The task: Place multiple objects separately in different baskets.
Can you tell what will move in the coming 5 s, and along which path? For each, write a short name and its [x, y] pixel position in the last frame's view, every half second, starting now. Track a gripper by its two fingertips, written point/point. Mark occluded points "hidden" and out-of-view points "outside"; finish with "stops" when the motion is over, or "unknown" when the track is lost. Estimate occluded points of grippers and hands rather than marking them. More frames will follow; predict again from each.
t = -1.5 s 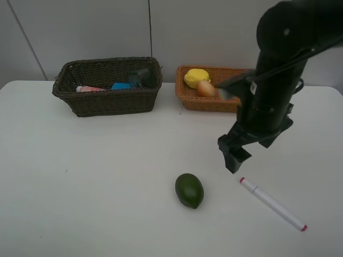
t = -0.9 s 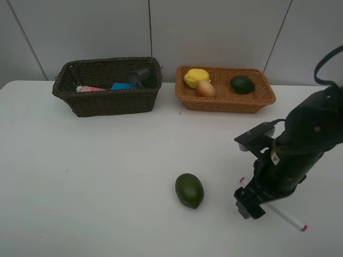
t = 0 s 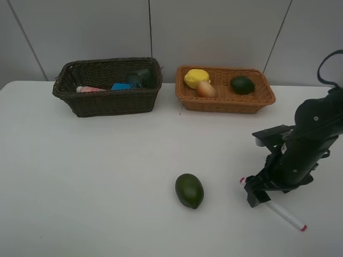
white marker with red ends: [273, 204] [267, 167] [261, 130] [213, 53] [155, 18] [131, 30] [135, 39] [131, 56] [119, 76] [117, 80] [117, 80]
black robot gripper: [252, 206]/[266, 201] [251, 166]/[264, 163] [250, 127]/[261, 124] outside [114, 18]/[126, 19] [112, 23]/[125, 23] [112, 29]/[126, 32] [121, 39]/[143, 39] [134, 51]/[168, 43] [175, 123]/[216, 114] [184, 171]/[226, 168]

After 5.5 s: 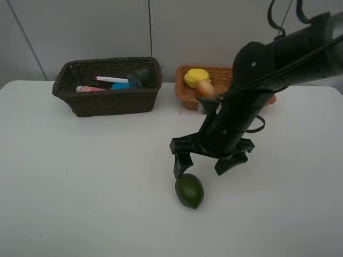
green avocado: [189, 191] [194, 191] [198, 192] [215, 120] [236, 79] [250, 92] [255, 94] stops
black robot gripper: [177, 178]/[219, 175] [181, 191]/[216, 183] [183, 200]/[213, 190] [198, 129]/[228, 119] [225, 81]/[249, 78] [234, 76]/[264, 75] [299, 68]/[335, 60] outside outside outside outside

